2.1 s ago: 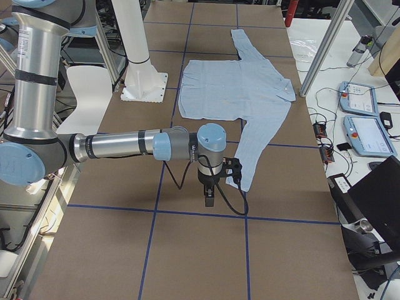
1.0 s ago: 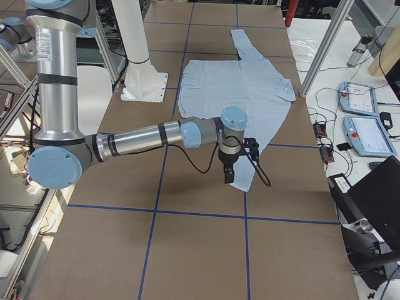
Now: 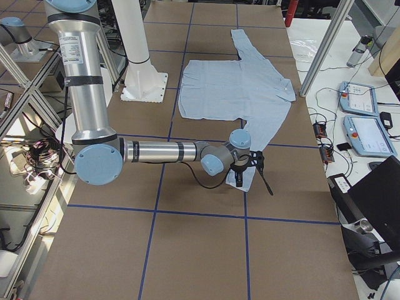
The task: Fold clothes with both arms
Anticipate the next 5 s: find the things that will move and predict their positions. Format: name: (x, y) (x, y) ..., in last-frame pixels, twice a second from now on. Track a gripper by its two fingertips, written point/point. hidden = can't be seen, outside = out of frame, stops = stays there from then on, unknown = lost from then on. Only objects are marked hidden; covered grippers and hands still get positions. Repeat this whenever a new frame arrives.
light blue shirt: (239, 95) (239, 95) (239, 95) (239, 95) (239, 94) (239, 92) (239, 90) (238, 87) stops
robot's right gripper: (237, 170)/(238, 185) (234, 174)/(235, 187) (233, 177)/(233, 187) (233, 180)/(233, 180) (238, 164)/(238, 164) (250, 128)/(250, 128) (250, 94)/(250, 94) (252, 74)/(252, 74) (243, 64)/(243, 64) (236, 64)/(236, 64) (234, 59)/(236, 63)

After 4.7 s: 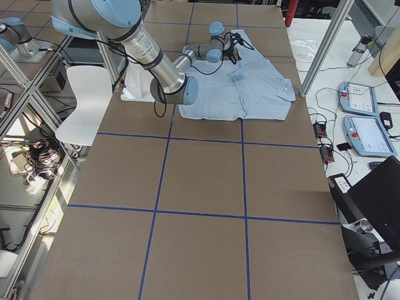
robot's left gripper: outside/(229, 0) outside outside/(237, 1) (242, 2)/(238, 7) (240, 15)/(238, 20) (237, 21)/(236, 26) (235, 26)/(233, 31) (234, 29)/(233, 32) (233, 30)/(233, 32) (233, 31)/(233, 31) (237, 29)/(237, 29)
robot's right gripper: (235, 63)/(235, 64) (233, 56)/(236, 63) (239, 62)/(241, 71) (256, 83)/(259, 94) (261, 114)/(266, 128) (259, 133)/(263, 148) stops

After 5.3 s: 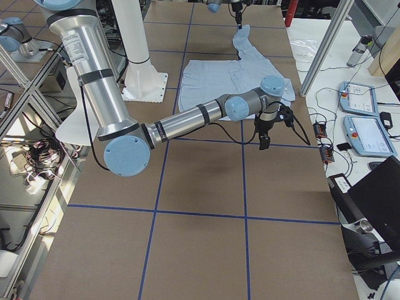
robot's left gripper: (240, 29)/(240, 29) (245, 37)/(245, 37) (241, 56)/(241, 56) (235, 77)/(235, 77) (223, 87)/(224, 89) (220, 86)/(221, 91) (225, 78)/(225, 83) (229, 69)/(228, 74) (227, 58)/(225, 63) (217, 49)/(214, 54) (202, 50)/(201, 55)
robot's right gripper: (257, 133)/(261, 149) (256, 134)/(260, 150) (256, 134)/(260, 151) (256, 135)/(260, 151) (256, 136)/(260, 152) (255, 134)/(259, 150) (251, 123)/(253, 138) (246, 112)/(248, 125) (236, 104)/(236, 117) (211, 102)/(209, 115) (195, 110)/(192, 123)

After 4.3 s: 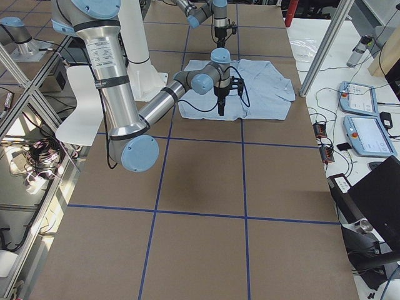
robot's left gripper: (222, 53)/(220, 58) (208, 48)/(206, 53) (199, 52)/(198, 57) (196, 55)/(195, 61) (194, 58)/(193, 64) (193, 61)/(193, 64) (193, 62)/(193, 63) stops
robot's right gripper: (222, 102)/(221, 115) (201, 106)/(198, 119) (191, 112)/(189, 125) (189, 112)/(187, 125) (189, 112)/(186, 125) (189, 112)/(186, 125) (189, 113)/(186, 125) (188, 113)/(185, 126) (192, 112)/(189, 122) (190, 111)/(189, 120) (187, 113)/(186, 119)

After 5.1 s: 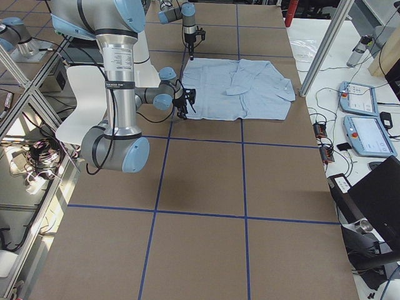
light blue shirt: (236, 89) (234, 89) (232, 88) (220, 86) (216, 85) (221, 86) (225, 86) (228, 86) (229, 88) stops
robot's left gripper: (192, 60)/(192, 60) (192, 60)/(192, 60) (189, 57)/(189, 57) (174, 42)/(174, 42) (174, 37)/(174, 37) (195, 37)/(195, 37) (212, 38)/(212, 38) (225, 48)/(225, 48) (235, 59)/(235, 59) (240, 56)/(240, 56) (241, 56)/(241, 56)
robot's right gripper: (187, 114)/(186, 119) (185, 119)/(185, 119) (181, 115)/(181, 115) (163, 95)/(163, 95) (168, 82)/(168, 82) (191, 77)/(191, 77) (216, 77)/(216, 77) (234, 87)/(234, 87) (240, 104)/(240, 104) (243, 108)/(243, 108) (243, 112)/(243, 112)

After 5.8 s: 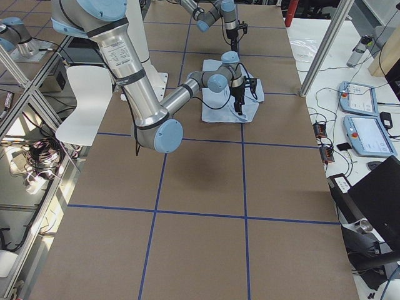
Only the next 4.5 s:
light blue shirt: (230, 91) (230, 91) (230, 91) (230, 91) (230, 91) (228, 86) (233, 80) (241, 75) (245, 73) (246, 73)
robot's left gripper: (236, 52)/(235, 56) (221, 48)/(219, 53) (208, 57)/(207, 62) (205, 61)/(205, 65) (205, 63)/(205, 64) (211, 57)/(211, 57) (237, 46)/(237, 46) (264, 47)/(264, 47) (267, 42)/(267, 45) (261, 37)/(259, 43)
robot's right gripper: (243, 105)/(241, 115) (242, 103)/(240, 114) (242, 103)/(240, 115) (241, 104)/(240, 115) (241, 104)/(240, 115) (240, 104)/(239, 115) (240, 102)/(239, 113) (241, 99)/(239, 110) (243, 90)/(240, 101) (247, 83)/(242, 92)

